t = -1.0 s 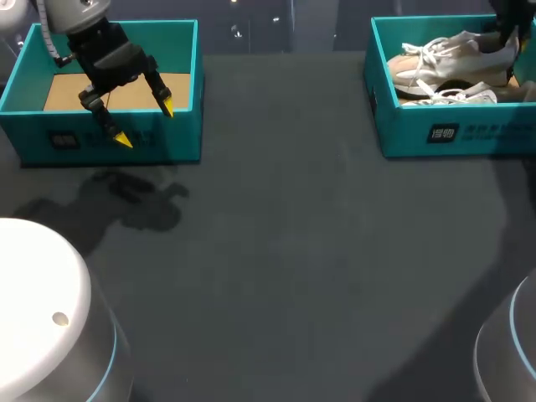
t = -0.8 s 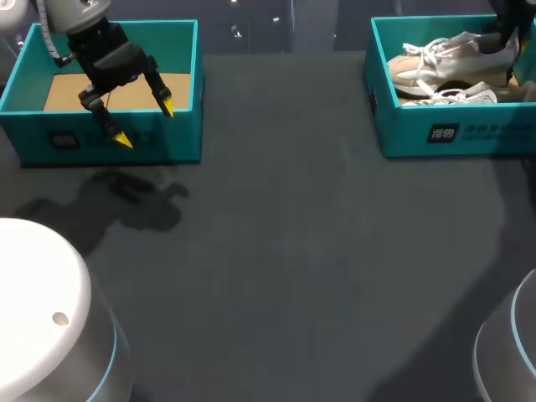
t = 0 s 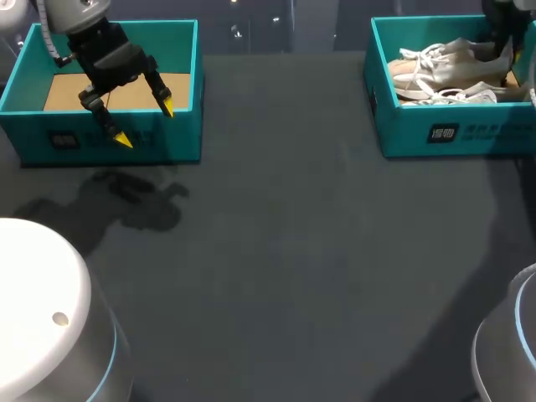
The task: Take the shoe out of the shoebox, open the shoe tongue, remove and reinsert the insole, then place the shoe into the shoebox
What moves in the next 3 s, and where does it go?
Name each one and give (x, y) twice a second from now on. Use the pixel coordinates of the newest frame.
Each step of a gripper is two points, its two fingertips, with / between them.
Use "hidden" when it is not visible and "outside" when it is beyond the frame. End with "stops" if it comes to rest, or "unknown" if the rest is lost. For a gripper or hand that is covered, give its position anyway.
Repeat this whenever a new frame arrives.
robot's left gripper: (166, 118)/(132, 146) (166, 118)/(132, 146) (166, 118)/(132, 146) (166, 118)/(132, 146) (164, 109)/(133, 139) (123, 87)/(111, 119) (77, 80)/(86, 106)
robot's right gripper: (506, 63)/(511, 61) (500, 67)/(514, 62) (489, 68)/(525, 56) (485, 51)/(522, 40) (481, 38)/(520, 29) (473, 44)/(514, 35) (472, 54)/(515, 47)

